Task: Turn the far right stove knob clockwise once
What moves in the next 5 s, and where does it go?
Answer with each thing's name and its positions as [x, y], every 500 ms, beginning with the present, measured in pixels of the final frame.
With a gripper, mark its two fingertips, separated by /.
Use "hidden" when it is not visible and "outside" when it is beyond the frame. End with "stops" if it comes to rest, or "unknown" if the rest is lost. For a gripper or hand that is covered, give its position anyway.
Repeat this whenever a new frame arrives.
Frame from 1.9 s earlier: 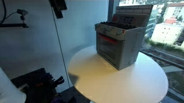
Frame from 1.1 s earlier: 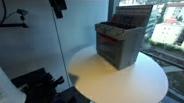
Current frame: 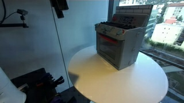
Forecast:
gripper: [64, 10]/[61, 18] [80, 4]/[73, 12] [97, 6]/[88, 11] [103, 11]/[94, 11] [107, 9]/[98, 10] [112, 16]/[104, 13] [114, 24]/[107, 19] [118, 29]/[110, 23] [118, 30]/[111, 25] [119, 33]/[111, 27] [119, 33]/[112, 28]

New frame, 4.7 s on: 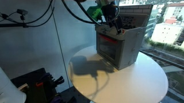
gripper: [119, 33]/[112, 28] [119, 33]/[112, 27] [121, 32]/[114, 27] [121, 33]/[114, 28] [120, 33]/[115, 29] [121, 32]/[119, 31] stops

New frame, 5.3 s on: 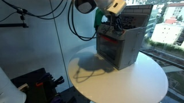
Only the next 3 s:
gripper: [121, 31]/[121, 26] [118, 32]/[116, 23] [114, 34]/[110, 26] [109, 32]/[104, 25] [103, 31]/[97, 25] [97, 30]/[92, 24] [95, 29]/[90, 24]

